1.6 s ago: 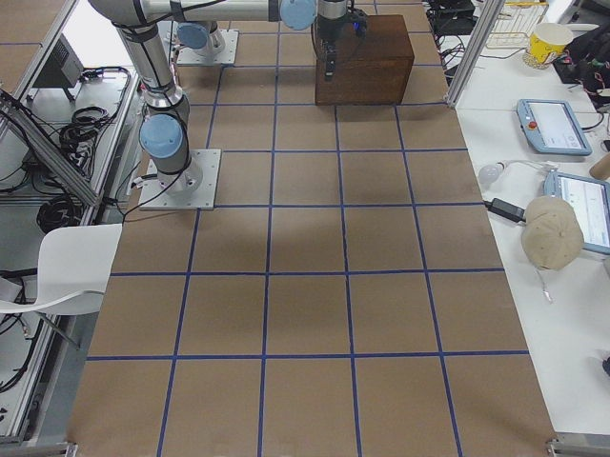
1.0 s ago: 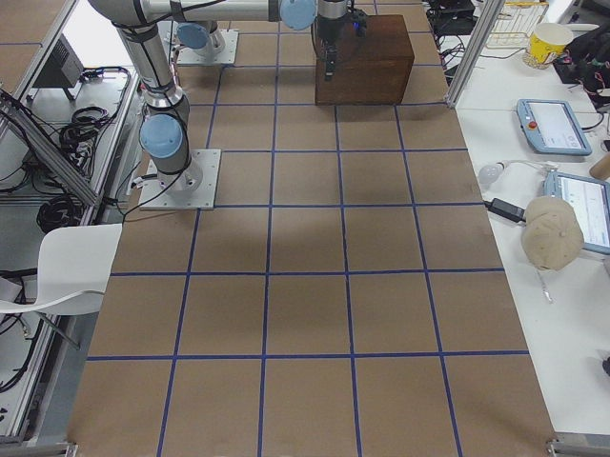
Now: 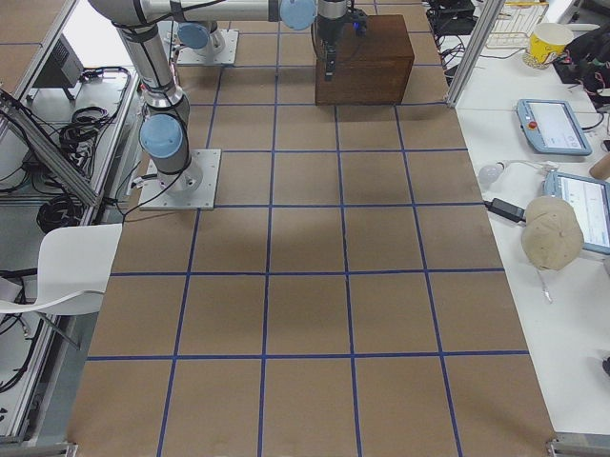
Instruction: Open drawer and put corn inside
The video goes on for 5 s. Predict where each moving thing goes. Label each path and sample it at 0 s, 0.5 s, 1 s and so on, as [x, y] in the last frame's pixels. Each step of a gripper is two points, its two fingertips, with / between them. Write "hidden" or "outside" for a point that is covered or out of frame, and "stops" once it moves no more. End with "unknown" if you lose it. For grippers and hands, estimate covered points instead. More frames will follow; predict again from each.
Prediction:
robot's left gripper: outside outside outside [343, 2]/[345, 8] [343, 15]/[345, 21] [344, 21]/[346, 26] [344, 25]/[346, 29] [343, 30]/[346, 33] stops

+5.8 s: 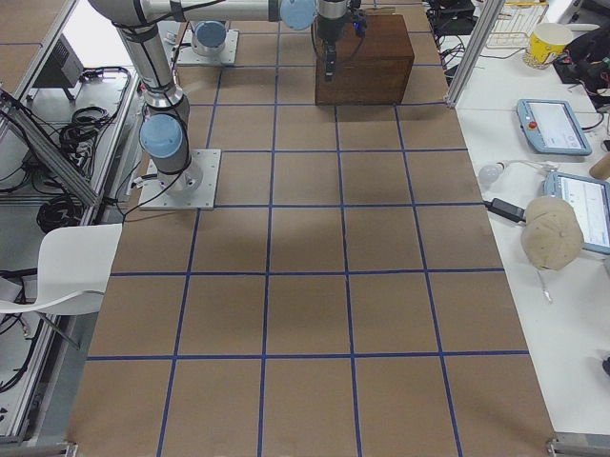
robot's left gripper: [341, 22]/[344, 26] [339, 18]/[342, 24] [339, 16]/[342, 21] [339, 14]/[342, 20] [339, 6]/[341, 13] outside/[337, 4] outside outside outside outside [329, 1]/[313, 0]

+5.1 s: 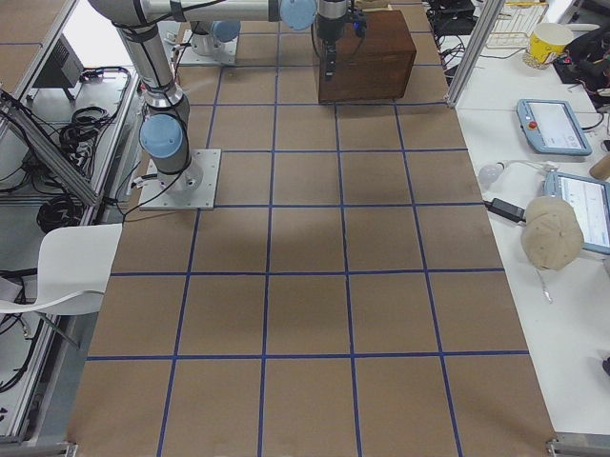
robot's left gripper: [330, 2]/[313, 1] [330, 8]/[314, 7] [330, 9]/[314, 9] [328, 11]/[320, 10] [327, 10]/[323, 9] [332, 1]/[328, 1] outside outside outside outside [346, 3]/[345, 5]

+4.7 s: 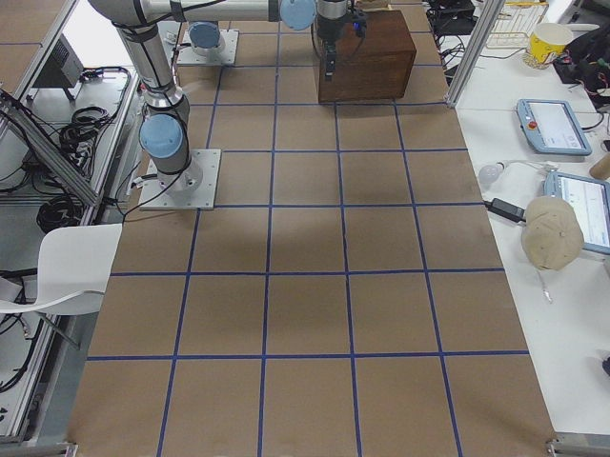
robot's left gripper: outside [345, 6]/[345, 8] [346, 11]/[346, 14] [346, 6]/[346, 15] outside/[345, 9] outside outside outside/[336, 1] outside outside outside

